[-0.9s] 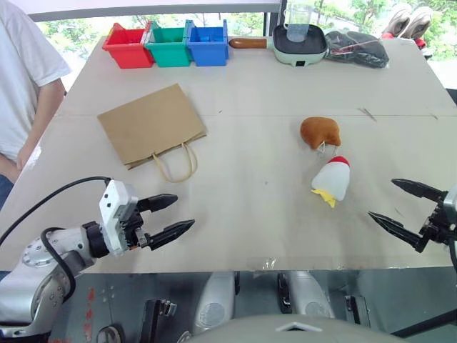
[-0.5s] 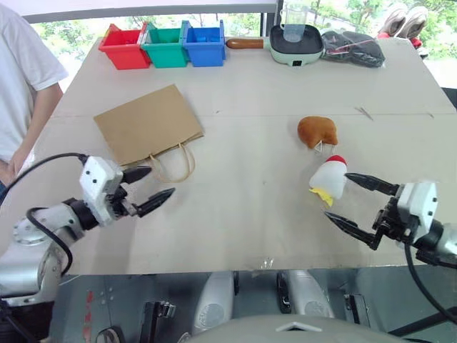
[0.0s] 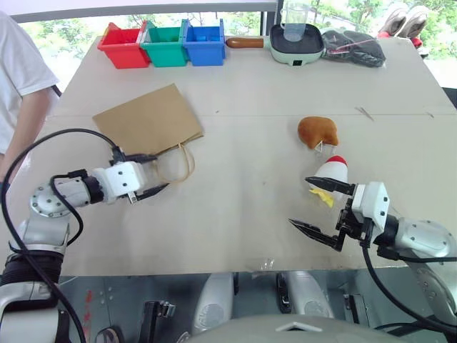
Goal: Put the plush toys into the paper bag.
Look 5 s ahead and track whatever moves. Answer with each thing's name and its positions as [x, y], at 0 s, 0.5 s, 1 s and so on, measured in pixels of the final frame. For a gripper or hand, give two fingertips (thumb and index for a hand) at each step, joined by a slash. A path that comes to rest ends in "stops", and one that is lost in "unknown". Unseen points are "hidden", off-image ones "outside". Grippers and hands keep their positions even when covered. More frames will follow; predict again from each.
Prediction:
brown paper bag: [149, 126] [167, 136] [205, 165] [201, 159] [205, 160] [208, 161] [211, 164] [209, 167] [206, 170] [218, 167] [233, 163]
white chicken plush toy: [329, 179] [327, 178] [326, 178] [326, 178] [326, 177] [325, 174] [264, 157] hidden hidden hidden [238, 169]
brown plush toy: [317, 131] [315, 131] [313, 131] [313, 131] [313, 131] [313, 131] [315, 130] [316, 130] [316, 130] [317, 115] [318, 96]
left gripper: [158, 157]/[170, 183] [192, 148]/[195, 150] [228, 134]/[230, 136] [197, 84]/[200, 88] [212, 100]/[215, 104] [225, 111]/[227, 116] [234, 116]/[236, 119] [223, 118]/[225, 122] [206, 120]/[208, 124] [202, 104]/[205, 108] [204, 86]/[208, 91]
right gripper: [304, 179]/[288, 219] [280, 176]/[272, 192] [212, 172]/[209, 180] [220, 175]/[215, 185] [278, 177]/[274, 185] [325, 176]/[321, 183] [267, 157]/[266, 167] [266, 138]/[262, 156] [280, 119]/[271, 146] [307, 93]/[296, 112] [318, 78]/[310, 89]

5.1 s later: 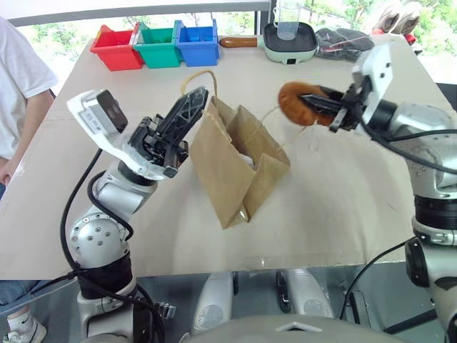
brown paper bag: [236, 161] [234, 167] [232, 173] [223, 176] [222, 176] [218, 177] [243, 160] [254, 154] [258, 145] [262, 137] [267, 129]
white chicken plush toy: [243, 166] [243, 176] [243, 187] [229, 185] [228, 185] [224, 186] [258, 170] [261, 164] hidden hidden hidden
brown plush toy: [305, 104] [279, 134] [253, 165] [243, 166] [242, 166] [238, 168] [251, 146] [266, 138] [267, 131] [268, 123] [273, 111]
left gripper: [204, 86]/[208, 91] [201, 98]/[205, 102] [198, 110]/[202, 114] [183, 110]/[188, 113] [181, 109]/[186, 113] [181, 109]/[186, 112] [175, 84]/[179, 88] [223, 117]/[225, 120] [227, 126]/[232, 130] [231, 136]/[240, 140] [239, 141]/[246, 142]
right gripper: [306, 86]/[298, 96] [277, 107]/[273, 129] [248, 128]/[249, 161] [323, 150]/[311, 164] [312, 166]/[307, 172] [301, 171]/[298, 176] [309, 95]/[306, 100] [289, 119]/[285, 124] [277, 141]/[274, 146] [265, 164]/[263, 169] [269, 179]/[265, 186]
human hand: [0, 176]/[2, 186] [4, 171]/[7, 180] [7, 166]/[11, 175] [7, 168]/[11, 177] [6, 169]/[10, 178] [4, 170]/[8, 179] [6, 168]/[10, 177] [0, 171]/[3, 179] [3, 168]/[7, 177] [7, 166]/[11, 175] [9, 164]/[13, 173]

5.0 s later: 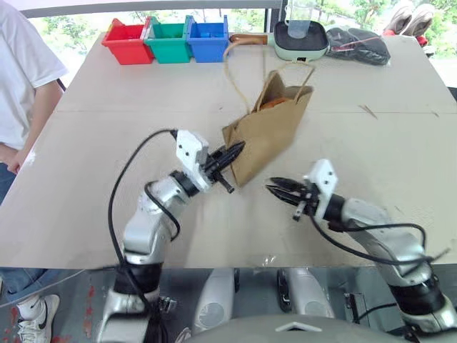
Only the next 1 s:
brown paper bag: [267, 129] [271, 139] [279, 146]
left gripper: [239, 141]/[246, 142] [222, 141]/[230, 149] [193, 162]/[204, 175]
right gripper: [269, 179]/[265, 186] [319, 167]/[303, 190] [366, 165]/[343, 199]

